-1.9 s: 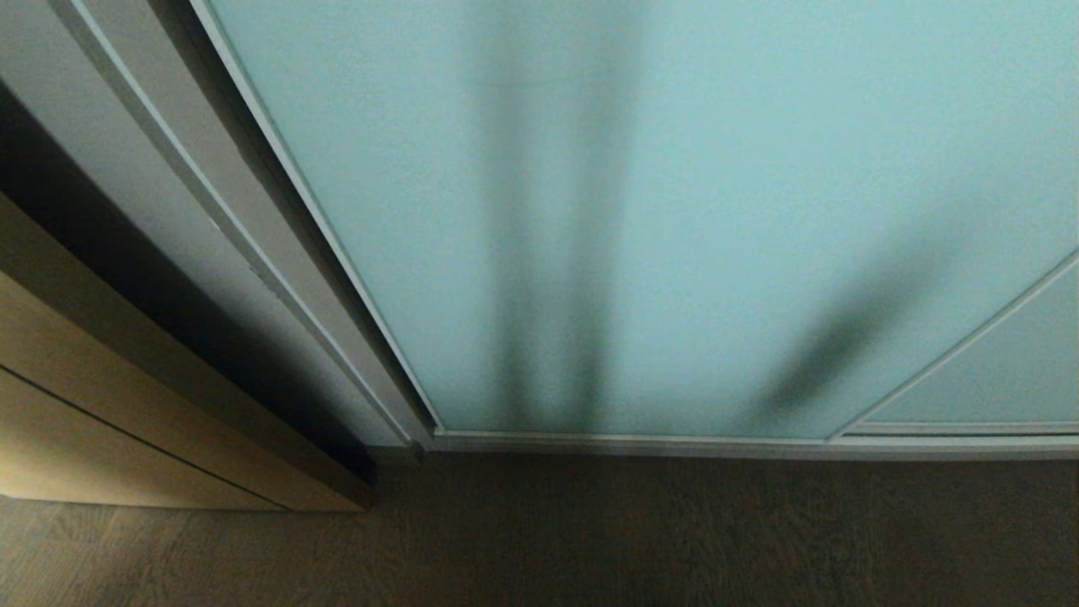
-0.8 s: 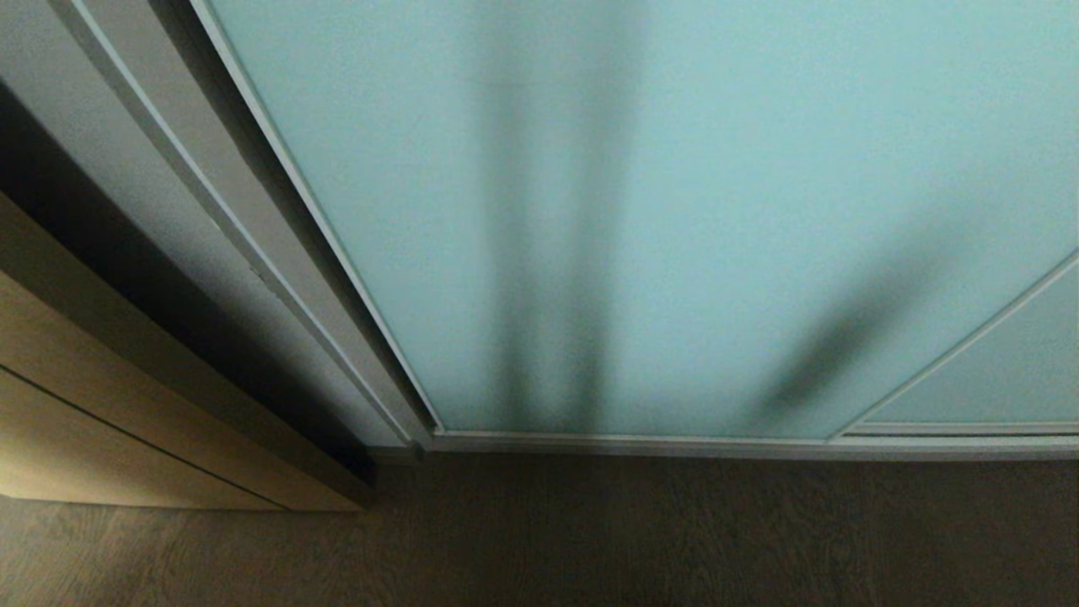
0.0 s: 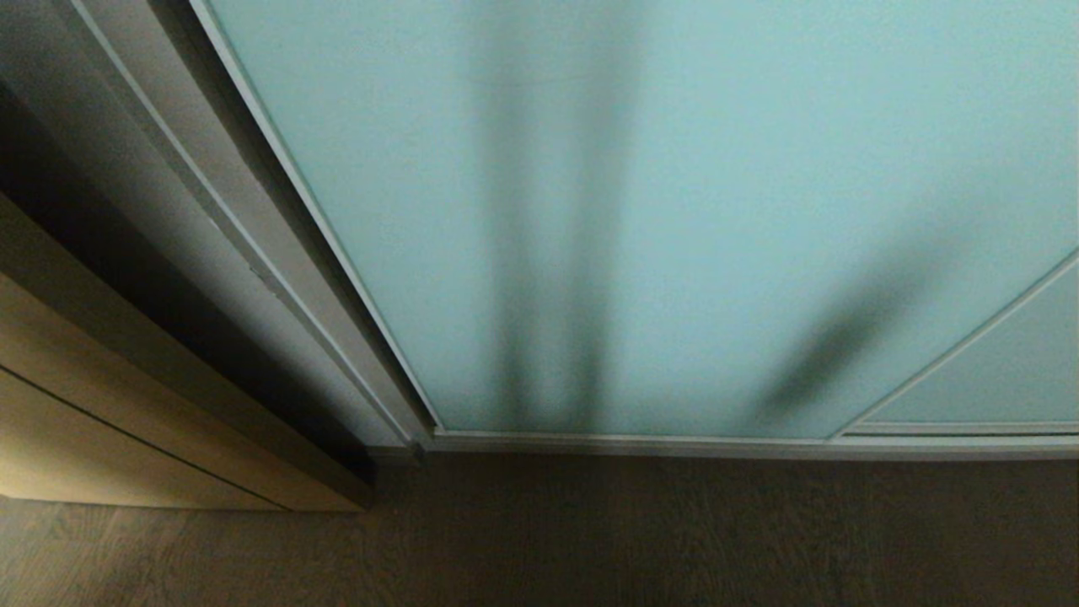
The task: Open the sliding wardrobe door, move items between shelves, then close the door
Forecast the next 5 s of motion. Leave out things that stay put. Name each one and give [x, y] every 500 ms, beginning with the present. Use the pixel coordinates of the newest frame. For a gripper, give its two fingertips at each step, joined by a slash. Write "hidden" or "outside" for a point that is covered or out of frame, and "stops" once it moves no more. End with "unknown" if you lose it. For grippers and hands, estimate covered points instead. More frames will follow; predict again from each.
light blue sliding wardrobe door: [669, 196] [669, 196] [669, 196] [669, 196] [669, 196] [669, 196] [669, 196] [676, 196] [688, 197] [700, 197] [710, 197]

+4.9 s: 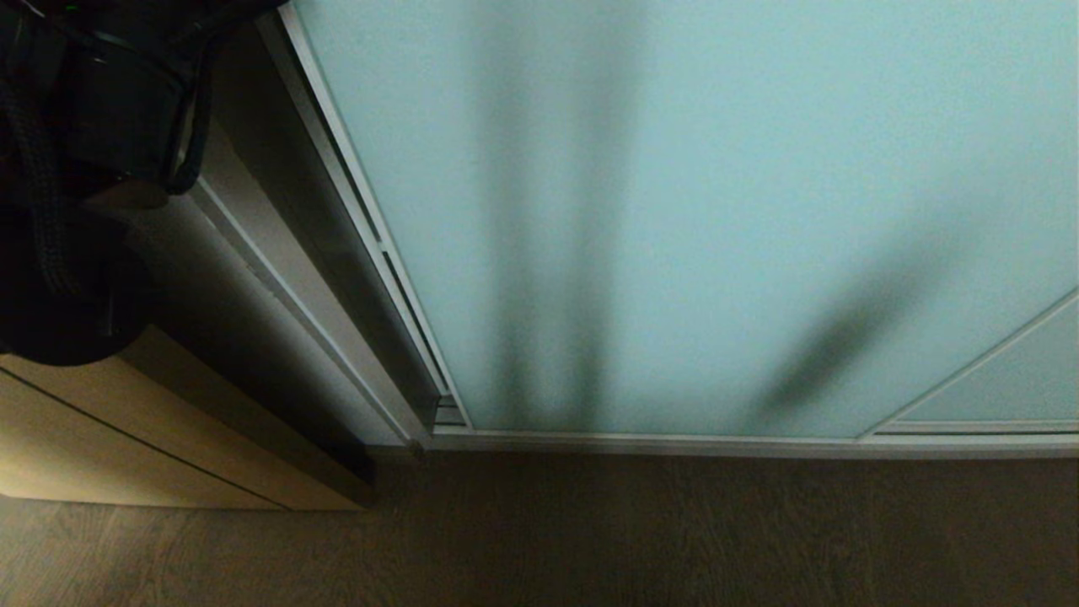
light blue sliding wardrobe door: [710, 197] [714, 198] [751, 203] [795, 209] [866, 222] [913, 253] [957, 285] [977, 319] [987, 343] [996, 361] [1002, 371]
robot's left gripper: outside outside outside outside outside [290, 92]/[292, 92] [143, 231]/[145, 231] outside outside outside outside

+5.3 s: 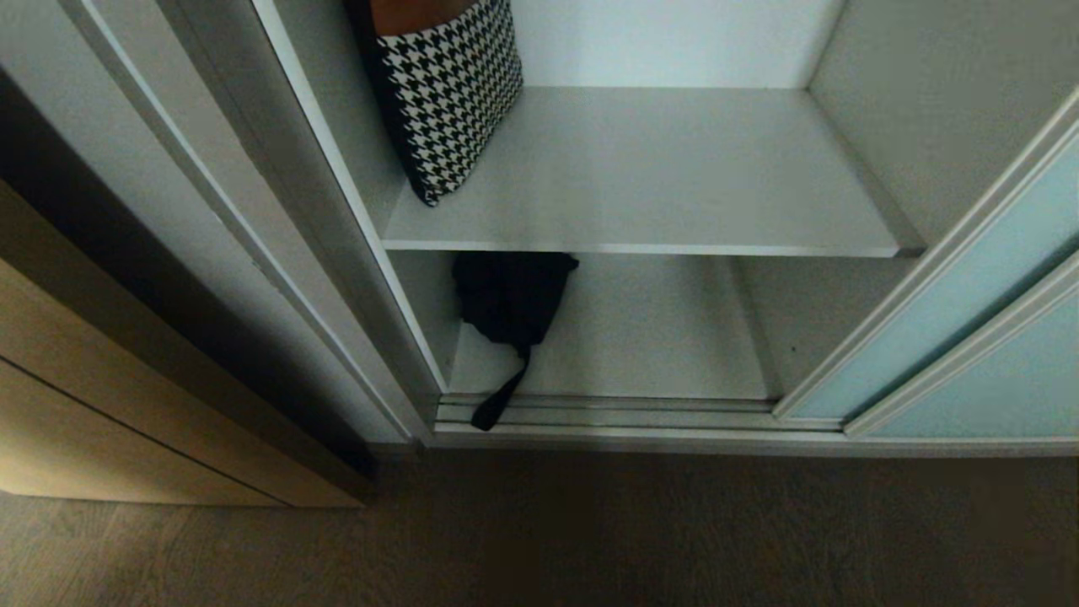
light blue sliding wardrobe door: [1005, 374] [1004, 372] [1002, 371] [1001, 369] [1000, 368] [1003, 367] [1006, 361] [1008, 352] stops
black pouch with strap: [511, 302] [511, 302] [511, 302] [511, 302] [511, 301] [510, 285] [506, 254] [502, 229] [500, 223] stops

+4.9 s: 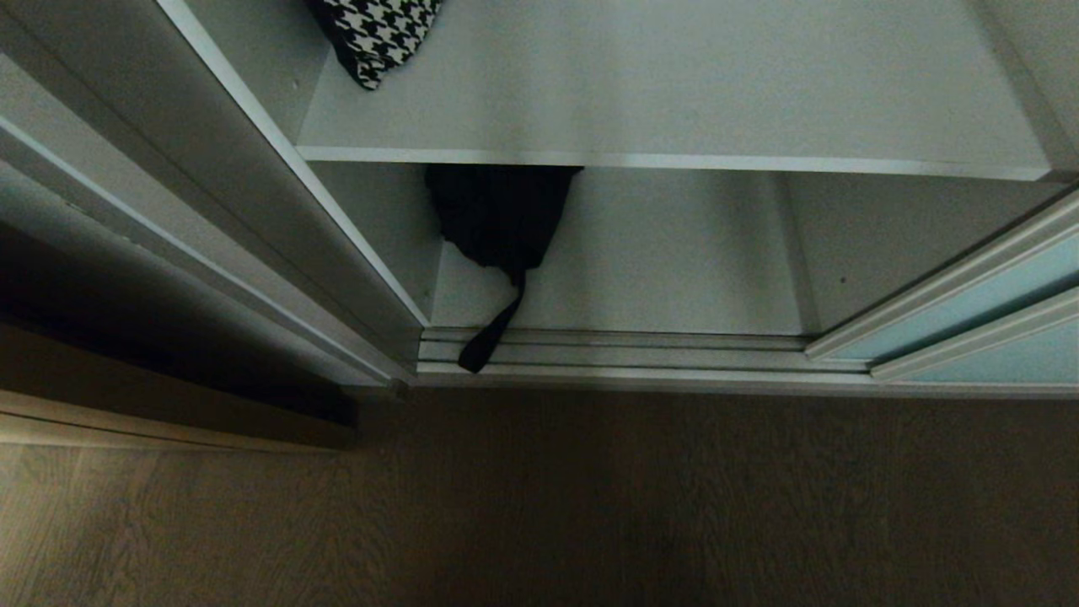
robot's left gripper: outside [126, 585]/[128, 585] [275, 596]/[276, 596] [377, 589]/[378, 590] [462, 444]/[463, 444] [485, 360]/[486, 360] [483, 295]/[484, 294] [469, 272]/[469, 272] [462, 247]/[463, 247] [461, 250]/[462, 250] [451, 258]/[480, 248]

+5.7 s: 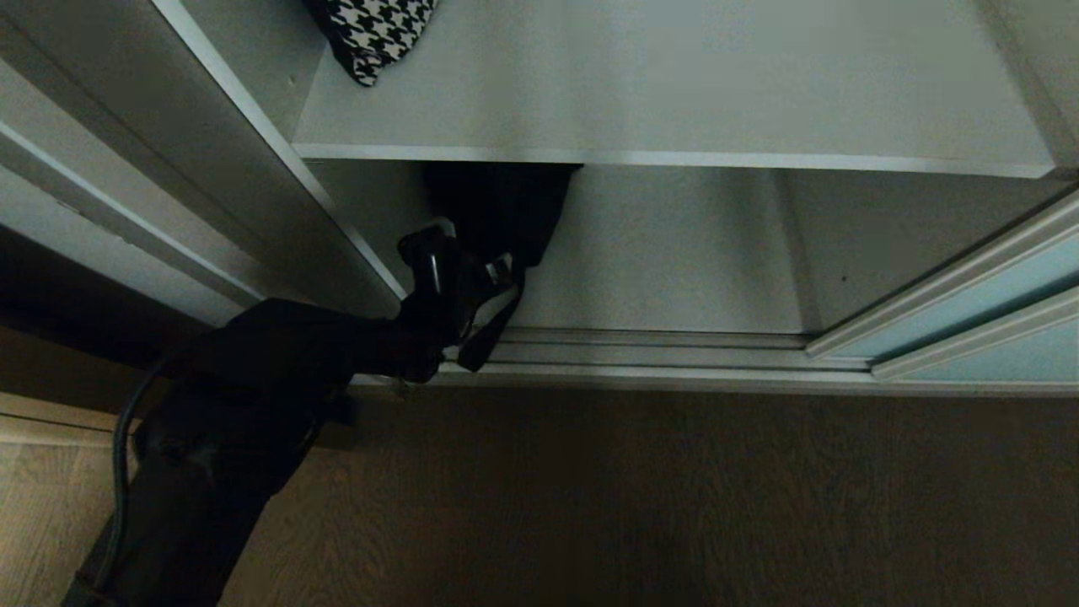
light blue sliding wardrobe door: [1010, 349] [1010, 349] [1010, 349] [1010, 349] [1007, 388] [1006, 405] [1006, 405] [1006, 405] [1006, 405] [1006, 405] [1005, 417]
black pouch with strap: [499, 219] [499, 219] [499, 219] [499, 219] [498, 255] [497, 270] [497, 270] [497, 270] [497, 270] [497, 270] [498, 283]
robot's left gripper: [443, 252]/[490, 237] [431, 251]/[482, 238] [431, 260]/[482, 249] [435, 262]/[486, 251] [442, 263]/[494, 252] [444, 264]/[496, 254] [457, 267]/[483, 262] [473, 264]/[473, 264] [471, 260]/[471, 260] [466, 248]/[467, 248] [474, 255]/[475, 255]

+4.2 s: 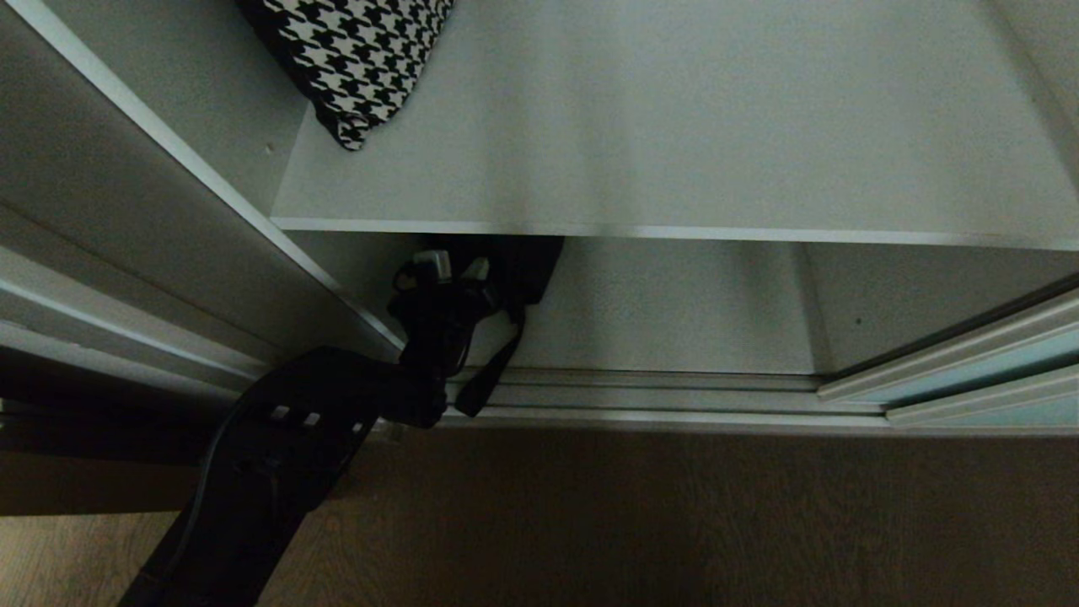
light blue sliding wardrobe door: [1006, 405] [1006, 405] [1003, 430] [1001, 447] stops
black pouch with strap: [497, 270] [497, 270] [498, 296] [499, 314] stops
robot's left gripper: [465, 246]/[466, 246] [468, 257]/[469, 257] [479, 258]/[480, 258] [482, 261]/[483, 261] [474, 259]/[474, 259] [466, 263]/[466, 262] [464, 273]/[465, 273] [450, 278]/[482, 264] [452, 259]/[497, 242] [452, 268]/[502, 255] [460, 276]/[491, 269]

